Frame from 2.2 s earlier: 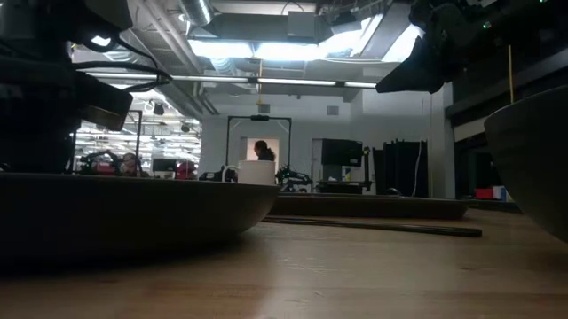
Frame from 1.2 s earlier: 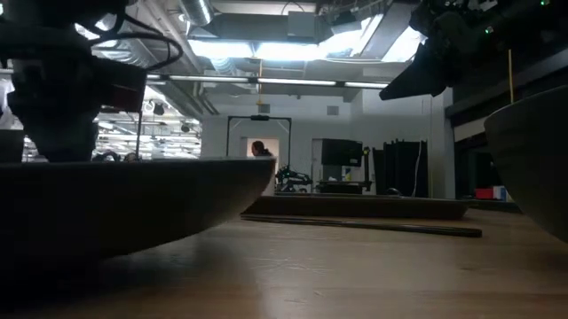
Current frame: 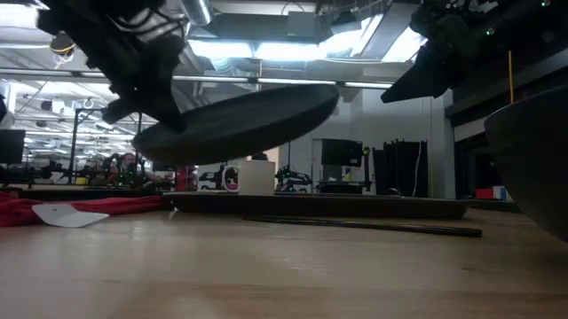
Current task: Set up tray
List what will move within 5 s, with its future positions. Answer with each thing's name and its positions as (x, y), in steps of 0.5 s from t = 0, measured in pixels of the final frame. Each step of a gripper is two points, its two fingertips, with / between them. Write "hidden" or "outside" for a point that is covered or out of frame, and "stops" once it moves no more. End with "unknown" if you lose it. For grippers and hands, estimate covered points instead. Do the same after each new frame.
dark plate: (237, 124) (245, 127) (240, 159) (243, 167) (243, 167) (242, 167) (239, 175) (238, 180) (240, 186) stops
robot's left gripper: (183, 129)/(183, 129) (193, 133)/(193, 133) (188, 154)/(188, 154) (190, 165)/(190, 165) (191, 163)/(191, 163) (188, 167)/(188, 167) (187, 172)/(187, 172) (186, 172)/(188, 171) (190, 169)/(194, 167) (197, 165)/(200, 163) (190, 170)/(193, 168)

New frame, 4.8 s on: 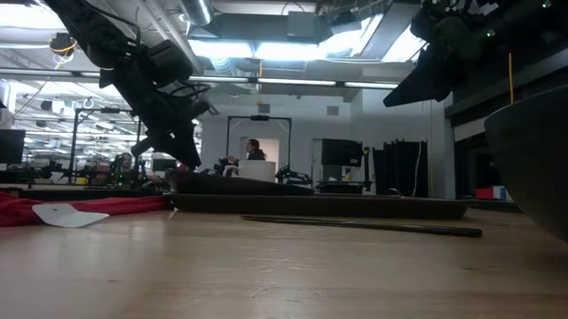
dark plate: (240, 186) (240, 186) (240, 186) (240, 186) (242, 186) (247, 187) (252, 189) (258, 191) stops
robot's left gripper: (195, 166)/(199, 164) (188, 165)/(190, 164) (161, 173)/(161, 173) (168, 176)/(168, 176) (176, 173)/(176, 173) (183, 172)/(183, 172) (194, 164)/(194, 164) (217, 97)/(217, 97) (239, 80)/(239, 80) (245, 79)/(245, 79) (249, 70)/(248, 70)
robot's right gripper: (384, 103)/(384, 103) (385, 105)/(385, 105) (386, 106)/(386, 106) (386, 106)/(386, 106) (386, 106)/(386, 106) (386, 106)/(386, 106) (386, 106)/(386, 106) (388, 102)/(388, 102) (434, 92)/(434, 92) (500, 68)/(500, 68) (548, 44)/(542, 59)

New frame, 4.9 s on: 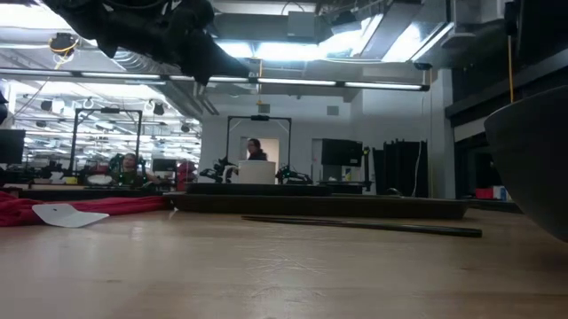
dark bowl: (550, 162) (550, 162) (550, 162) (550, 162) (557, 162) (564, 71) (500, 61) (416, 99) (364, 128) (361, 133) (357, 130)
robot's left gripper: (248, 72)/(248, 72) (249, 64)/(249, 64) (247, 52)/(247, 52) (247, 52)/(247, 52) (246, 53)/(246, 53) (246, 53)/(246, 53) (248, 59)/(247, 57) (248, 66)/(247, 68) (286, 76)/(283, 83) (322, 83)/(316, 92) (324, 103)/(318, 112)
robot's right gripper: (537, 50)/(534, 60) outside outside outside outside outside (501, 90)/(501, 91) (404, 110)/(404, 111) (375, 126)/(376, 126) (374, 126)/(374, 126) (367, 122)/(368, 122)

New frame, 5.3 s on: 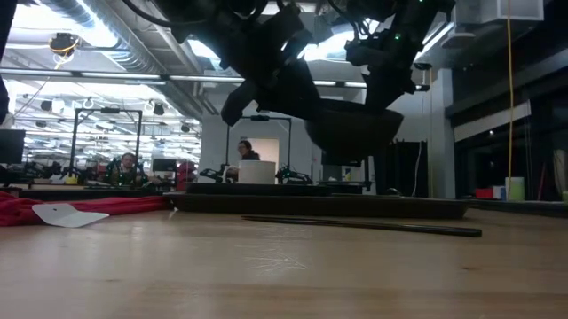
dark bowl: (353, 129) (350, 129) (346, 129) (344, 130) (341, 131) (341, 131) (340, 130) (332, 127) (318, 124) (302, 125) (277, 144)
robot's left gripper: (319, 110)/(313, 117) (318, 113)/(316, 115) (308, 122)/(306, 125) (304, 126)/(301, 129) (297, 130)/(294, 134) (298, 130)/(295, 134) (302, 125)/(295, 134) (301, 129)/(298, 133) (282, 147)/(282, 147) (270, 120)/(270, 120) (239, 141)/(239, 142)
robot's right gripper: (365, 121)/(366, 121) (359, 118)/(359, 118) (355, 116)/(356, 116) (354, 116)/(355, 116) (354, 115)/(354, 115) (354, 115)/(354, 115) (353, 114)/(354, 115) (351, 113)/(352, 113) (334, 98)/(338, 103) (335, 88)/(337, 91) (332, 84)/(332, 84)

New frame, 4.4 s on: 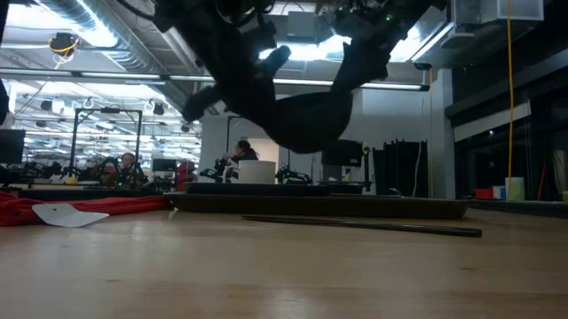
dark bowl: (307, 121) (282, 140) (257, 159) (254, 164) (253, 174) stops
robot's left gripper: (276, 127)/(276, 127) (242, 133)/(242, 133) (232, 153)/(232, 153) (232, 169)/(232, 169) (236, 172)/(235, 172) (236, 173)/(235, 173) (245, 168)/(240, 171) (259, 148)/(251, 153) (247, 93)/(241, 96) (219, 91)/(214, 93) (167, 89)/(162, 87)
robot's right gripper: (334, 92)/(337, 96) (337, 79)/(337, 79) (319, 86)/(319, 86) (316, 76)/(316, 76) (316, 75)/(316, 75) (316, 75)/(316, 75) (316, 75)/(316, 76) (316, 75)/(316, 76) (316, 76)/(316, 76) (315, 78)/(315, 78) (309, 63)/(309, 63)

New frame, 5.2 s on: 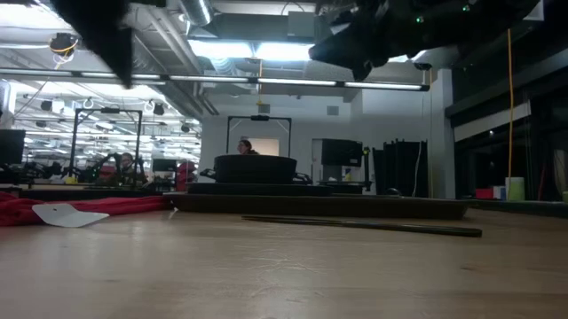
robot's left gripper: (128, 88)/(125, 81) outside outside outside outside outside outside outside stops
robot's right gripper: (309, 52)/(309, 53) (310, 32)/(309, 34) stops

